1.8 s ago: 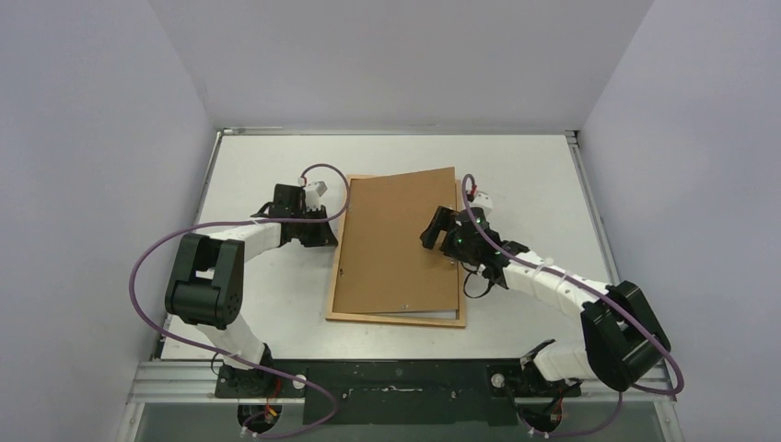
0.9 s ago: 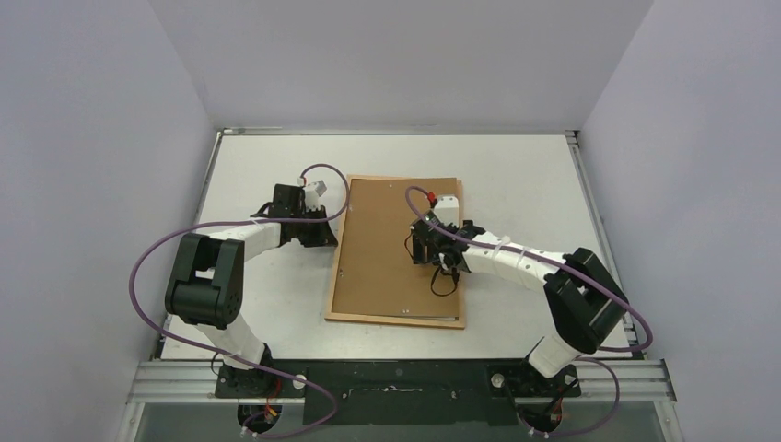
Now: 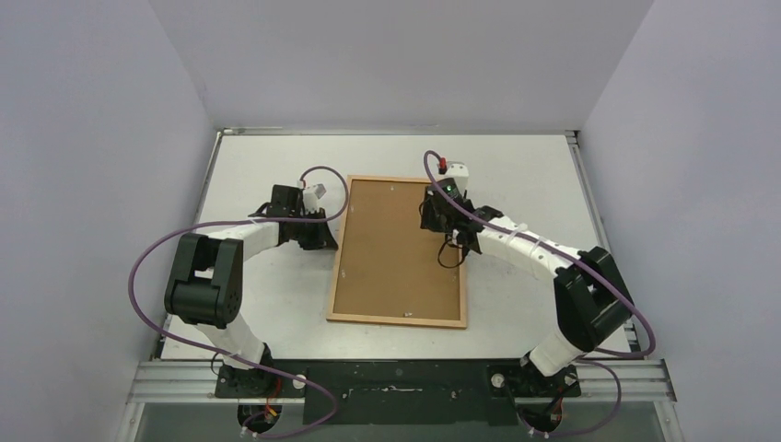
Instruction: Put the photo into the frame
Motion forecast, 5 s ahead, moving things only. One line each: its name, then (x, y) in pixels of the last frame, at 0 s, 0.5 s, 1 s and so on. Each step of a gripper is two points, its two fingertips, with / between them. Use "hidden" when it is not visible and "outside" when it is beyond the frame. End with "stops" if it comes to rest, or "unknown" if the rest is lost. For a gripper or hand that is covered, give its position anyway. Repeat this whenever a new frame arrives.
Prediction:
robot's right gripper: (425, 218)/(441, 219) (410, 204)/(416, 204) (373, 239)/(375, 239) (359, 254)/(361, 254) (345, 261)/(352, 261) (338, 269)/(348, 266) (334, 270)/(343, 267) (332, 273)/(340, 270) (332, 273)/(340, 270) (340, 263)/(347, 262) (340, 273)/(347, 271)

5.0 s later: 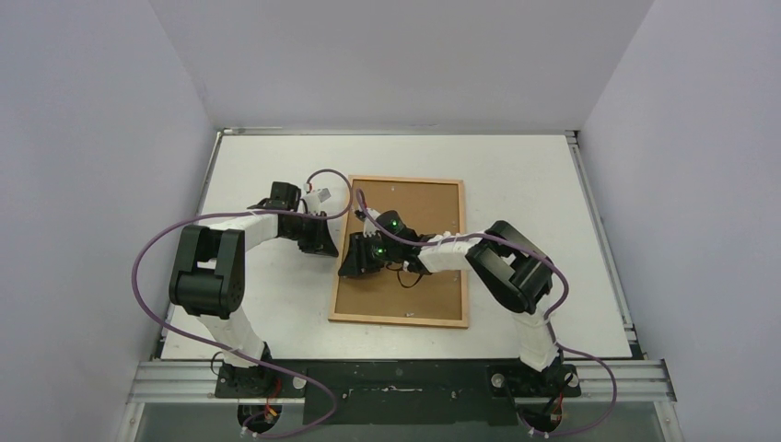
wooden picture frame: (402, 250) (402, 250) (402, 250) (402, 250) (402, 250) (402, 250) (402, 250) (403, 251) (409, 252) (422, 266) (425, 271)
brown backing board: (402, 250) (402, 250) (402, 250) (402, 250) (402, 250) (402, 250) (402, 250) (403, 251) (409, 252) (422, 266) (425, 271)
robot's left gripper: (338, 253)/(339, 253) (338, 253)/(339, 253) (338, 253)/(339, 253) (338, 253)/(339, 253) (339, 249)/(340, 249) (346, 249)/(347, 249) (337, 242)/(341, 240) (339, 218)/(346, 216) (350, 217)/(352, 217) (360, 240)/(361, 240) (358, 242)/(360, 241)
robot's right gripper: (340, 273)/(347, 272) (337, 273)/(344, 271) (336, 274)/(342, 272) (336, 275)/(341, 273) (355, 230)/(370, 228) (391, 196)/(416, 198) (365, 208)/(388, 208) (379, 210)/(403, 211) (382, 204)/(404, 206) (364, 207)/(384, 208) (354, 220)/(372, 220)

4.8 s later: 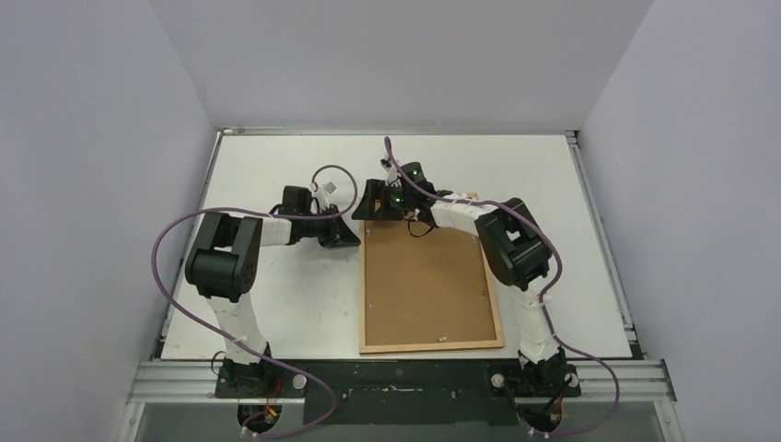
robot's left gripper: (358, 242)/(360, 241) (358, 242)/(360, 241) (358, 242)/(360, 241) (358, 242)/(360, 241) (358, 242)/(360, 241) (358, 242)/(360, 241) (358, 242)/(360, 241) (358, 241)/(359, 241) (328, 221)/(333, 218) (331, 188)/(346, 189) (372, 184)/(386, 190)
robot's right gripper: (354, 216)/(372, 217) (353, 223)/(370, 223) (349, 228)/(364, 228) (356, 221)/(371, 223) (357, 226)/(372, 228) (354, 229)/(369, 230) (353, 233)/(366, 232) (354, 229)/(368, 228) (379, 198)/(404, 200) (423, 198)/(455, 204) (465, 232)/(497, 243)

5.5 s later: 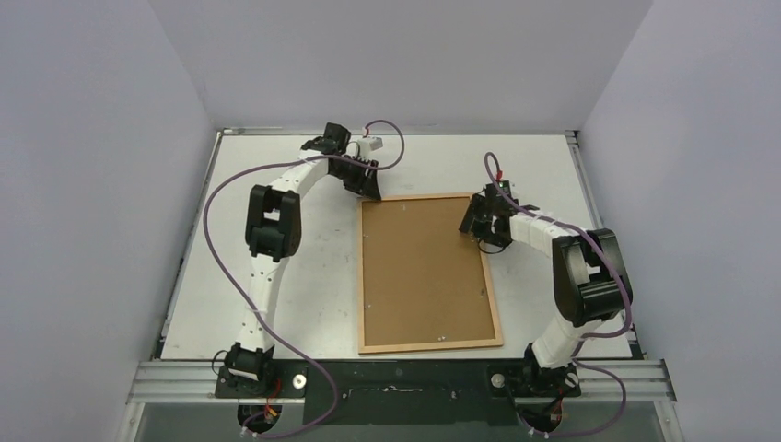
wooden picture frame: (423, 271) (409, 284) (403, 264) stops
brown backing board: (423, 271) (409, 284) (403, 264) stops
robot's left gripper: (373, 197)/(380, 200) (348, 220)/(353, 220) (316, 239)/(321, 238) (317, 261)/(321, 259) stops
robot's right gripper: (462, 231)/(482, 239) (435, 204)/(445, 208) (369, 177)/(380, 179) (358, 178)/(378, 179) (325, 230)/(343, 226) (329, 238)/(345, 235) (322, 256)/(338, 253) (327, 244)/(344, 242) (327, 242)/(343, 240) (324, 247)/(339, 245) (324, 250)/(338, 248)

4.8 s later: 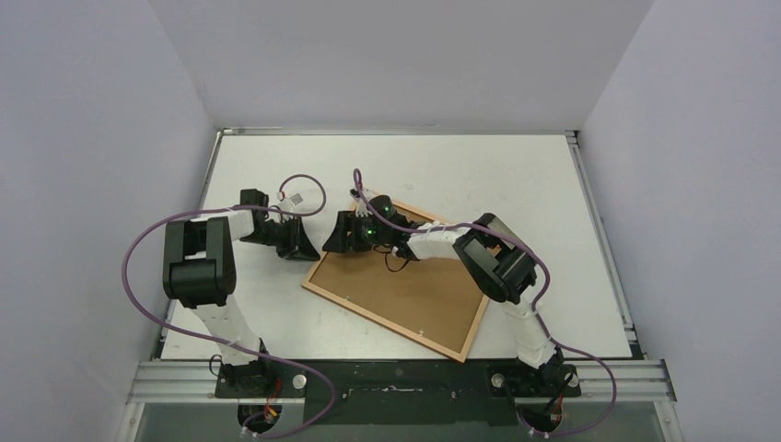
robot's left gripper: (318, 257)/(320, 257) (319, 257)/(321, 256) (319, 257)/(321, 256) (319, 257)/(321, 256) (319, 257)/(321, 256) (319, 257)/(321, 256) (319, 257)/(321, 256) (320, 257)/(321, 256) (320, 257)/(321, 256) (320, 257)/(321, 256) (316, 232)/(323, 230)
robot's right gripper: (324, 249)/(338, 247) (322, 251)/(337, 250) (321, 253)/(335, 253) (318, 250)/(332, 250) (327, 250)/(341, 249) (326, 252)/(340, 252) (326, 252)/(339, 252) (324, 250)/(336, 250) (322, 247)/(334, 248) (321, 246)/(335, 247) (399, 191)/(427, 200)

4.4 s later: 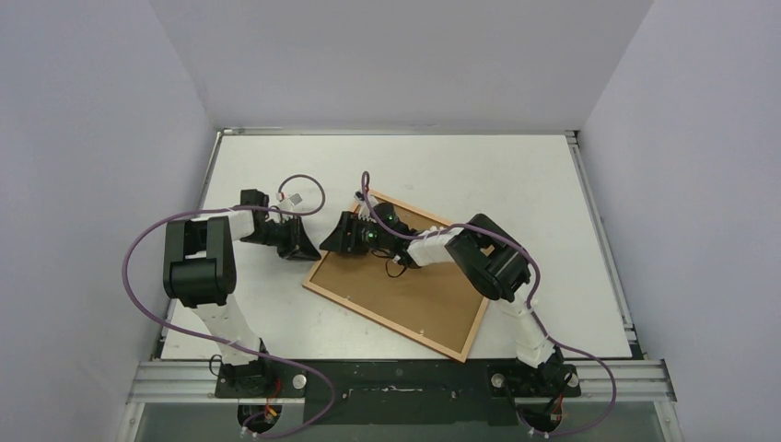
wooden picture frame: (408, 269) (408, 269) (408, 269) (408, 267) (402, 250) (397, 239) (396, 242) (393, 244) stops
brown backing board: (408, 269) (408, 269) (408, 269) (408, 267) (402, 250) (397, 239) (396, 242) (393, 244) stops
robot's left gripper: (320, 257)/(321, 256) (315, 242)/(321, 240) (337, 228)/(343, 226) (339, 224)/(343, 223) (326, 245)/(330, 244) (324, 272)/(331, 271) (312, 210)/(320, 211) (312, 219)/(318, 219) (317, 234)/(321, 234) (318, 257)/(321, 256) (317, 264)/(322, 263)
robot's right gripper: (322, 246)/(334, 247) (374, 198)/(400, 205) (474, 237)/(504, 255) (471, 247)/(498, 265) (448, 193)/(475, 206) (407, 163)/(435, 172) (440, 182)/(468, 194) (448, 235)/(473, 252) (439, 221)/(464, 237) (427, 191)/(452, 205) (371, 202)/(399, 209)

